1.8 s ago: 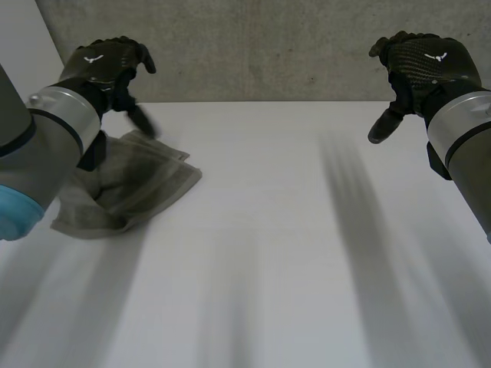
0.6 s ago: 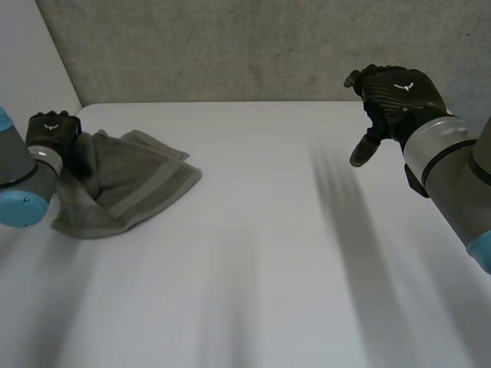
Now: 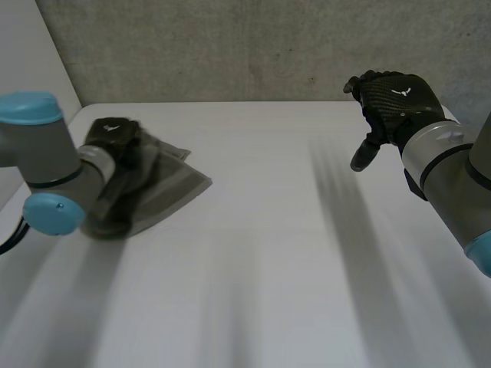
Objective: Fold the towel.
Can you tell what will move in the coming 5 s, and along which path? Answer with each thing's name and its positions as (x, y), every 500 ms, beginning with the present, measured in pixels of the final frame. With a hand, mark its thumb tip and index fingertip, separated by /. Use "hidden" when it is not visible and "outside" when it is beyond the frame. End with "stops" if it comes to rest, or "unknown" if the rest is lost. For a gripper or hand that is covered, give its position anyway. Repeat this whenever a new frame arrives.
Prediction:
gray towel: (138, 182) (198, 221) (218, 234) (216, 233) (225, 229) (239, 222) (253, 214) (260, 217) (264, 220) (263, 213) (261, 196)
left black-gloved robot hand: (137, 163)/(140, 146) (201, 189)/(207, 146) (220, 209)/(235, 159) (221, 217)/(244, 178) (218, 216)/(240, 180) (205, 213)/(222, 171) (192, 209)/(205, 162) (212, 209)/(229, 161) (225, 210)/(243, 167) (218, 201)/(230, 171) (215, 177)/(225, 157)
right black-gloved robot hand: (355, 168)/(345, 91) (356, 169)/(345, 93) (324, 203)/(319, 133) (284, 251)/(284, 192) (278, 268)/(267, 218) (286, 268)/(259, 224) (294, 268)/(251, 231) (329, 274)/(293, 215) (347, 285)/(320, 212) (332, 275)/(310, 213) (322, 220)/(306, 180)

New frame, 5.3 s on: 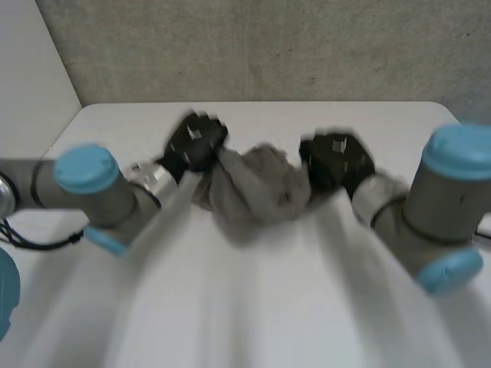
gray towel: (259, 186) (243, 181) (227, 177) (225, 176) (232, 178) stops
left black-gloved robot hand: (214, 163)/(222, 149) (169, 182)/(180, 157) (123, 202)/(138, 165) (111, 215)/(127, 173) (121, 224)/(138, 181) (120, 227)/(138, 185) (116, 228)/(135, 187) (113, 229)/(132, 189) (114, 227)/(131, 185) (115, 225)/(130, 182) (116, 224)/(128, 183)
right black-gloved robot hand: (315, 187)/(304, 159) (330, 196)/(312, 165) (344, 206)/(321, 171) (361, 203)/(340, 174) (379, 194)/(366, 175) (383, 194)/(372, 177) (384, 196)/(372, 179) (384, 199)/(373, 181) (383, 201)/(372, 184) stops

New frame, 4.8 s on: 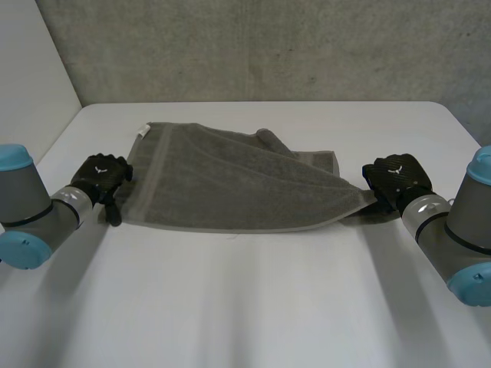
gray towel: (233, 180) (234, 180) (241, 170) (254, 141) (242, 126) (229, 112) (235, 134) (252, 180) (249, 183) stops
left black-gloved robot hand: (116, 224)/(129, 179) (116, 218)/(126, 185) (107, 177)/(113, 163) (70, 108)/(75, 90) (82, 103)/(87, 87) (95, 98)/(99, 83) (93, 122)/(97, 107) (81, 165)/(87, 149) (105, 160)/(110, 146) (122, 160)/(121, 136) (130, 159)/(122, 127)
right black-gloved robot hand: (381, 205)/(371, 187) (381, 205)/(371, 187) (390, 186)/(379, 167) (418, 105)/(404, 82) (388, 108)/(371, 83) (357, 110)/(338, 85) (373, 130)/(352, 107) (419, 163)/(397, 143) (379, 159)/(364, 140) (364, 162)/(348, 133) (365, 156)/(350, 115)

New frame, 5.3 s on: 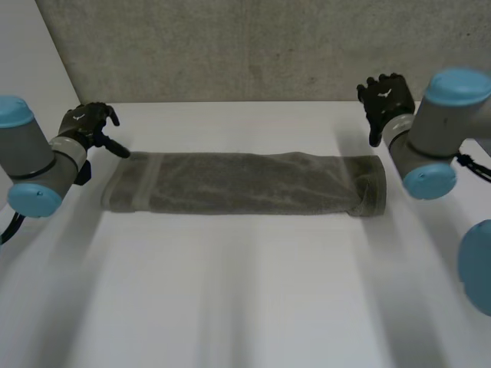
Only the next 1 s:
left black-gloved robot hand: (127, 155)/(117, 124) (124, 176)/(120, 148) (120, 197)/(123, 171)
right black-gloved robot hand: (374, 144)/(361, 97) (377, 176)/(366, 136) (381, 207)/(371, 176)

